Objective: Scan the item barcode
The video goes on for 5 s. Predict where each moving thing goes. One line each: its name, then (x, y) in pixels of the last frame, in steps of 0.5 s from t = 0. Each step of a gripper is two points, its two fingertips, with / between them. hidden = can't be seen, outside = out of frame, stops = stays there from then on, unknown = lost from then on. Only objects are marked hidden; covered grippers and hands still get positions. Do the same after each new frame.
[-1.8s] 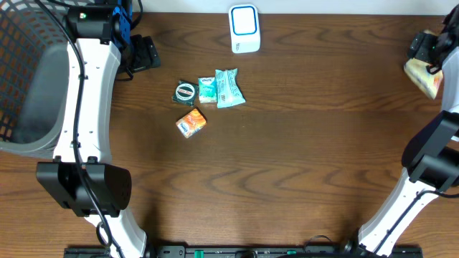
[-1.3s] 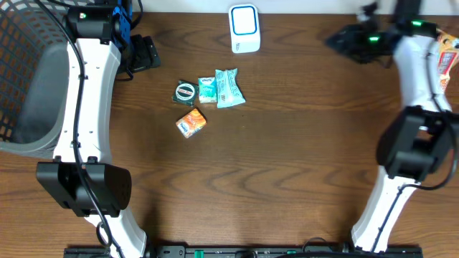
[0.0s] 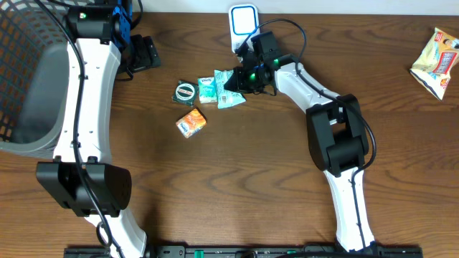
pale mint wipes packet: (229, 89) (245, 70) (239, 43) (231, 58) (242, 55) (252, 52) hidden hidden hidden (270, 25) (338, 29)
right gripper: (224, 86)/(229, 89) (242, 68)/(245, 71) (236, 41)/(240, 44) (227, 55)/(231, 58) (238, 52)/(241, 55) (245, 48)/(249, 51) (242, 37)/(246, 40) (239, 26)/(243, 29) (234, 20)/(238, 22) (269, 25)/(273, 27) (334, 27)/(338, 29)

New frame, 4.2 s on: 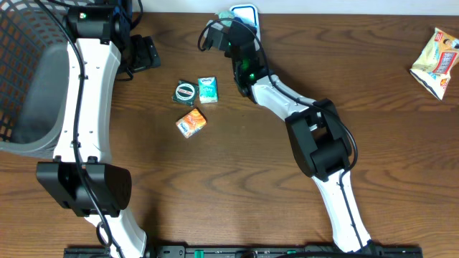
pale mint wipes packet: (229, 23) (297, 27) (365, 30) (391, 58) (401, 69) stops
teal tissue pack: (207, 90) (207, 90) (207, 90) (207, 90) (207, 90) (207, 90) (207, 90) (221, 87) (256, 97) (276, 104) (277, 104)
right gripper: (229, 24)/(234, 26) (295, 26)/(299, 28) (360, 27)/(364, 30) (349, 49)/(353, 60) (294, 62)/(299, 74) (212, 70)/(217, 77) (202, 86)/(208, 92) (219, 83)/(223, 88) (254, 91)/(259, 96) (280, 89)/(287, 92) (268, 96)/(280, 97)

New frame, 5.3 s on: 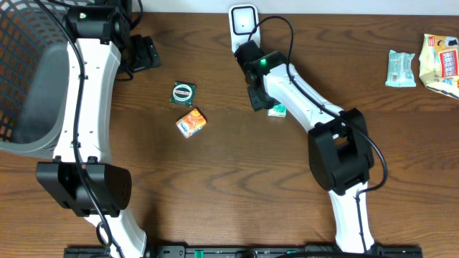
teal tissue pack: (277, 104) (276, 104) (261, 100) (252, 118) (251, 128) hidden hidden hidden hidden hidden (270, 127)
right gripper: (257, 109)/(273, 108) (259, 110)/(273, 109) (253, 101)/(261, 103) (272, 106)/(281, 112) (276, 106)/(285, 109) (265, 114)/(272, 114) (252, 131)/(260, 129) (240, 146)/(251, 141) (255, 135)/(266, 134) (269, 125)/(281, 127) (281, 115)/(293, 120)

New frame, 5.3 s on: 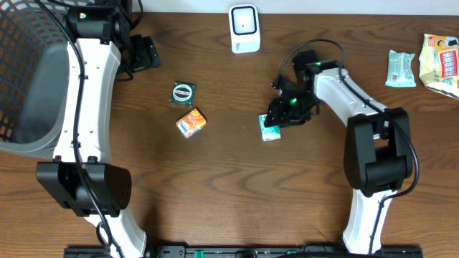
teal tissue pack: (270, 127) (266, 121) (262, 116) (260, 105) (258, 95) (255, 84) (255, 84) hidden hidden (260, 6) hidden
right gripper: (265, 124)/(273, 127) (263, 120)/(269, 123) (261, 116)/(266, 119) (259, 106)/(263, 109) (256, 96)/(260, 99) (254, 86)/(258, 89) (253, 86)/(257, 89) (259, 78)/(263, 81) (267, 58)/(272, 60) (257, 10)/(261, 11) (240, 8)/(244, 8)

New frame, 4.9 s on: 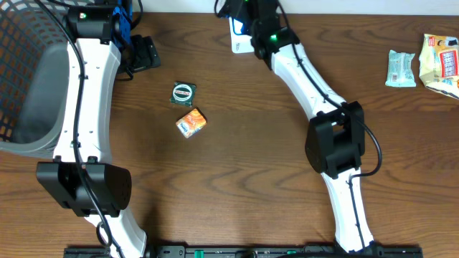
right gripper: (240, 7)/(245, 7) (240, 11)/(244, 11) (246, 8)/(250, 8) (318, 32)/(326, 35) (407, 63)/(418, 69) (371, 30)/(377, 37) (247, 40)/(260, 47) (197, 102)/(205, 106) (212, 116)/(218, 119) (214, 92)/(221, 97) (197, 96)/(204, 102)

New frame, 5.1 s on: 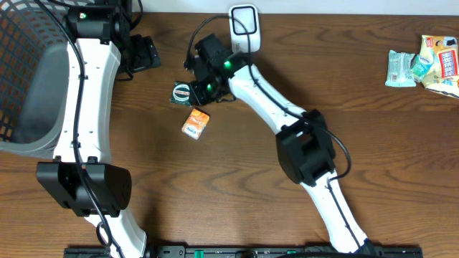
orange tissue pack: (196, 124) (205, 135) (205, 135) (205, 135) (204, 142) (204, 146) (204, 147) (203, 149) (216, 130) (240, 96) (270, 64)
right gripper: (192, 99)/(200, 105) (216, 116)/(226, 125) (221, 101)/(229, 103) (204, 125)/(214, 127) (205, 144)/(213, 142) (204, 143)/(212, 141) (199, 141)/(209, 139) (198, 147)/(207, 145) (214, 129)/(220, 128) (239, 95)/(244, 97) (270, 64)/(273, 67)

